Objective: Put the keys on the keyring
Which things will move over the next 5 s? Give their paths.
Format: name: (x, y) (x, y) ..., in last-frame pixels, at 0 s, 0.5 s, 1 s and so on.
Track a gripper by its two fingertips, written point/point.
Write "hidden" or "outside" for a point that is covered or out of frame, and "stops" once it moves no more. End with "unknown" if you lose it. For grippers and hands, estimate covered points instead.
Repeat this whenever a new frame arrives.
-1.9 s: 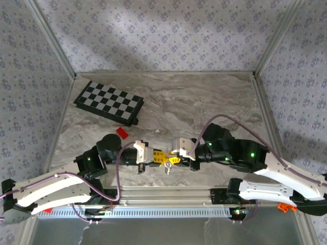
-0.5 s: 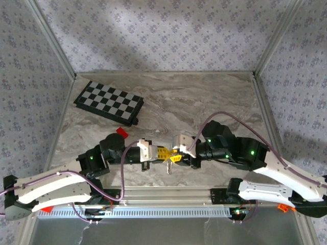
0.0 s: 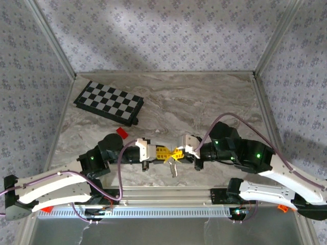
metal keyring plate with rings: (173, 164) (168, 163) (165, 162) (165, 162) (165, 161) (165, 162) (164, 162) (164, 163) (166, 163) (168, 163) (170, 163)

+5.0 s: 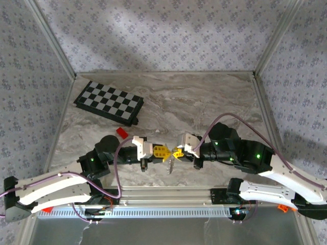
metal keyring plate with rings: (170, 163) (170, 163) (171, 162) (169, 155) (165, 147) (156, 137) (148, 127) (145, 127) (144, 129) (142, 132) (141, 134)
robot's left gripper: (170, 152)/(170, 152) (170, 152)/(170, 152) (168, 151)/(168, 151) (160, 140)/(166, 154) (145, 132)/(159, 149) (142, 133)/(157, 149) (141, 135)/(156, 151) (139, 136)/(154, 151) (137, 136)/(152, 151) stops
robot's right gripper: (174, 153)/(174, 152) (174, 151)/(174, 151) (174, 151)/(174, 150) (171, 146)/(171, 146) (170, 133)/(171, 132) (160, 121)/(161, 121) (152, 114)/(152, 114) (148, 117)/(148, 117) (144, 121)/(145, 121) (143, 126)/(144, 125) (147, 132)/(147, 132)

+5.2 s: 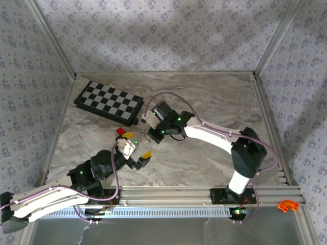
metal keyring plate with rings: (141, 135) (145, 138) (151, 143) (155, 146) (158, 150) (162, 153) (164, 154) stops
robot's left gripper: (135, 135)/(150, 150) (134, 135)/(150, 150) (134, 135)/(150, 150) (133, 135)/(149, 150) (133, 135)/(149, 150) (134, 135)/(149, 150) (134, 135)/(150, 150) (134, 135)/(150, 149) (136, 135)/(151, 149) (133, 136)/(149, 149) (111, 137)/(131, 142)
robot's right gripper: (149, 135)/(150, 135) (152, 143)/(152, 143) (160, 152)/(160, 151) (166, 158)/(166, 158) (170, 163)/(171, 163) (175, 168)/(176, 168) (179, 172)/(179, 172) (178, 173)/(178, 173) (179, 174)/(181, 173) (180, 167)/(185, 163) (186, 155)/(202, 147)

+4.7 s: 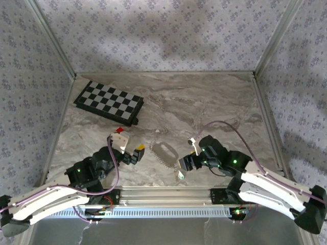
robot's left gripper: (124, 135)/(142, 144) (104, 136)/(124, 139) (96, 134)/(118, 137) (96, 135)/(117, 137) (94, 132)/(115, 134) (88, 136)/(107, 135) (89, 130)/(108, 129) (90, 123)/(108, 121) (91, 118)/(109, 116) stops
robot's right gripper: (180, 161)/(191, 154) (193, 147)/(210, 141) (208, 138)/(228, 135) (214, 136)/(235, 134) (217, 136)/(237, 135) (225, 134)/(245, 137) (224, 130)/(243, 132) (219, 120)/(238, 122) (221, 117)/(240, 119) stops

